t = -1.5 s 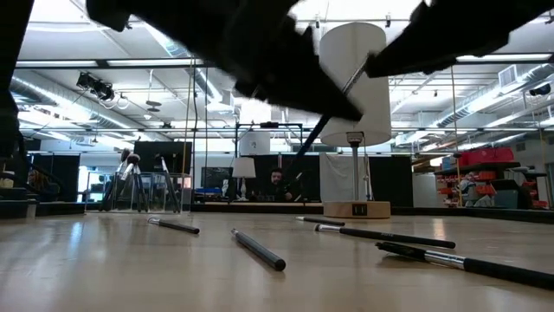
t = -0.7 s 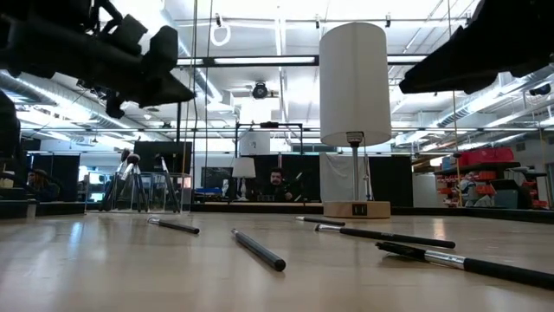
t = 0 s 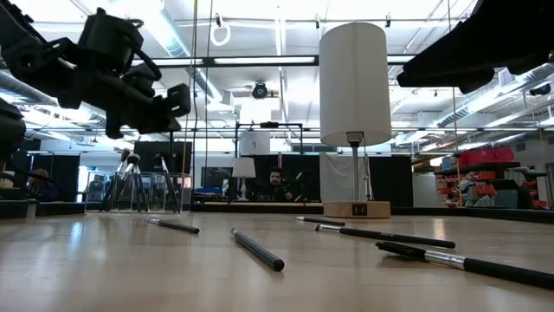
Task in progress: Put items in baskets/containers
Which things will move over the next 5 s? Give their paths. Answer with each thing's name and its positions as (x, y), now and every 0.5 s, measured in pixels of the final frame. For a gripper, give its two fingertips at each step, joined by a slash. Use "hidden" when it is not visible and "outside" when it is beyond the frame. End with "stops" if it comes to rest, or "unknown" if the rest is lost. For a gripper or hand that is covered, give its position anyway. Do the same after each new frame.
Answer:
slim black makeup brush with silver ferrule: (171, 144) (171, 158) (171, 172) (171, 184) stops
fine-tipped black makeup brush: (320, 221) (320, 221) (320, 221) (320, 221) (320, 221) (320, 221) (324, 221) (330, 221) (360, 224) (398, 183) (394, 89)
robot's left gripper: (179, 129)/(180, 128) (175, 152)/(178, 152) (178, 162)/(180, 161) (178, 161)/(186, 159) (238, 86)/(243, 84) (234, 123)/(237, 122) (229, 148)/(232, 147) (230, 147)/(233, 147) (232, 146)/(235, 145) (244, 135)/(247, 134) (284, 108)/(285, 105)
robot's right gripper: (403, 72)/(398, 81) (403, 72)/(398, 81) (403, 72)/(398, 81) (403, 72)/(398, 81) (396, 81)/(392, 89) (330, 157)/(341, 160) (298, 214)/(311, 212) (319, 237)/(319, 237) (343, 236)/(343, 236) (364, 179)/(364, 179) (355, 78)/(354, 78)

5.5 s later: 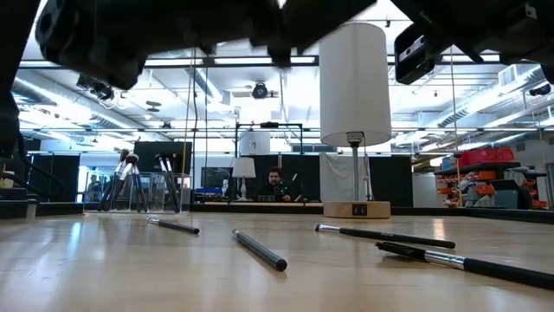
fine-tipped black makeup brush: (433, 23) hidden hidden (248, 98) (189, 103) (141, 109) (142, 136) (139, 167) (137, 178) (136, 183) (137, 185)
robot's left gripper: outside outside outside (304, 70)/(305, 68) (182, 102)/(183, 102) (144, 95)/(145, 95) (147, 122)/(148, 122) (141, 153)/(143, 153) (139, 160)/(142, 160) (134, 160)/(144, 161) (153, 128)/(164, 127)
robot's right gripper: outside outside outside (390, 99)/(377, 113) stops

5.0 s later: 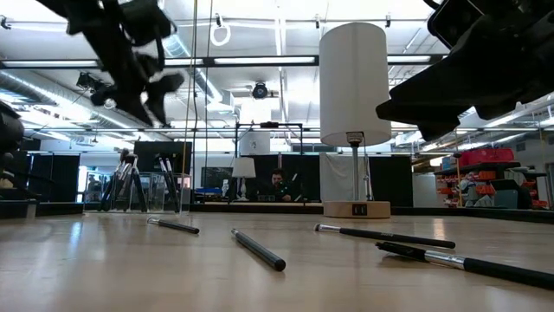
small black eyeshadow brush: (173, 225) (173, 225) (173, 225) (173, 225) (173, 225) (163, 225) (139, 225) (121, 226) (116, 228) stops
robot's left gripper: (153, 128)/(164, 127) (213, 89)/(218, 85) (220, 152)/(221, 148) (240, 170)/(249, 161) (181, 161)/(195, 158) (138, 204)/(176, 197) (133, 228)/(158, 229) (139, 234)/(141, 234) (137, 233)/(147, 232) (139, 237)/(151, 238) (133, 239)/(134, 239)
robot's right gripper: (390, 98)/(378, 112) (389, 95)/(377, 110) (389, 94)/(376, 108) (389, 97)/(377, 110) (390, 97)/(377, 110) (389, 93)/(375, 104) stops

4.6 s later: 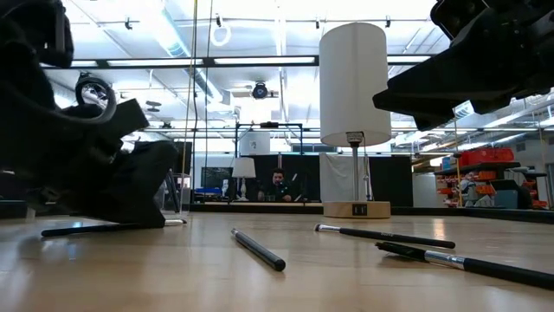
small black eyeshadow brush: (114, 228) (115, 226) (115, 224) (157, 177) (227, 101) (246, 79) (252, 69) (268, 76) (290, 93) (312, 109) (314, 107)
robot's left gripper: (138, 238)/(146, 238) (135, 235)/(136, 235) (154, 226)/(155, 225) (179, 185)/(180, 185) (261, 87)/(263, 86) (295, 61)/(297, 60) (296, 59)/(298, 58) (296, 64)/(303, 58) (312, 101)/(331, 85) (323, 95)/(335, 82) (333, 79)/(338, 74)
robot's right gripper: (388, 88)/(375, 101) (388, 89)/(375, 101) (388, 88)/(374, 101) (388, 88)/(375, 101) (344, 92)/(338, 111) (320, 67)/(320, 97) (300, 27)/(297, 52) (302, 57)/(302, 58) (326, 63)/(326, 64) (323, 43)/(323, 44) (323, 43)/(322, 43)

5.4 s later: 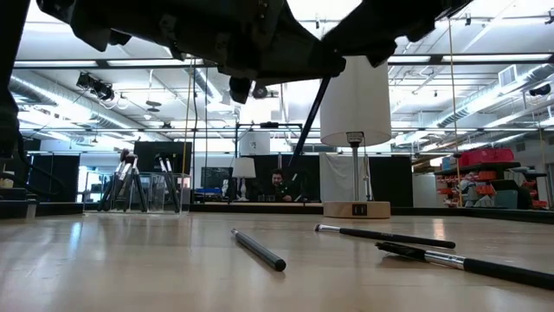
small black eyeshadow brush: (315, 105) (266, 96) (216, 87) (171, 56) (158, 92) (171, 130) (168, 152) (169, 165) (168, 176) (167, 180) (167, 180)
robot's left gripper: (338, 71)/(339, 69) (285, 112)/(286, 111) (223, 73)/(223, 72) (180, 44)/(181, 44) (162, 82)/(163, 82) (174, 116)/(175, 116) (172, 138)/(173, 137) (173, 148)/(175, 148) (172, 162)/(175, 161) (168, 161)/(176, 159) (199, 107)/(207, 105)
robot's right gripper: (326, 42)/(324, 46) (408, 2)/(398, 16) (431, 46)/(420, 62) (430, 37)/(419, 54) (430, 36)/(419, 53) (414, 34)/(406, 51) (417, 31)/(408, 48) (417, 31)/(408, 49) (418, 33)/(408, 50) (418, 33)/(408, 50) (459, 31)/(438, 52)

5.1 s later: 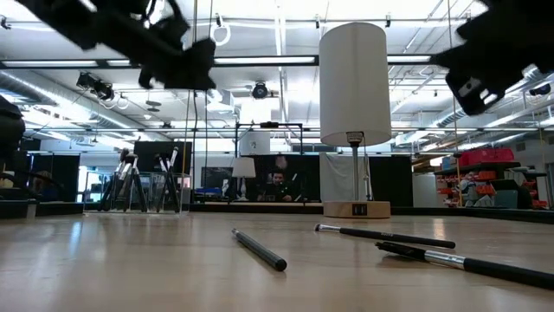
large flat black makeup brush: (469, 264) (469, 264) (469, 264) (462, 262) (455, 260) (447, 256) (438, 253) (436, 252) (437, 251) (451, 230) (463, 211)
robot's left gripper: (207, 92)/(215, 90) (227, 91)/(231, 89) (228, 106)/(230, 103) (221, 99)/(222, 96) (220, 101)/(222, 99) (234, 110)/(237, 109) (238, 112)/(242, 110) (238, 113)/(242, 110) (238, 113)/(242, 110) (242, 116)/(244, 113) (245, 78)/(243, 72)
robot's right gripper: (457, 34)/(438, 57) (433, 122)/(412, 147) (474, 199)/(451, 208) (494, 310)/(481, 296) (425, 284)/(423, 277) (378, 280)/(380, 268) (392, 289)/(392, 281) (421, 304)/(416, 293) (412, 297)/(411, 295) (423, 271)/(422, 270) (427, 145)/(427, 145)

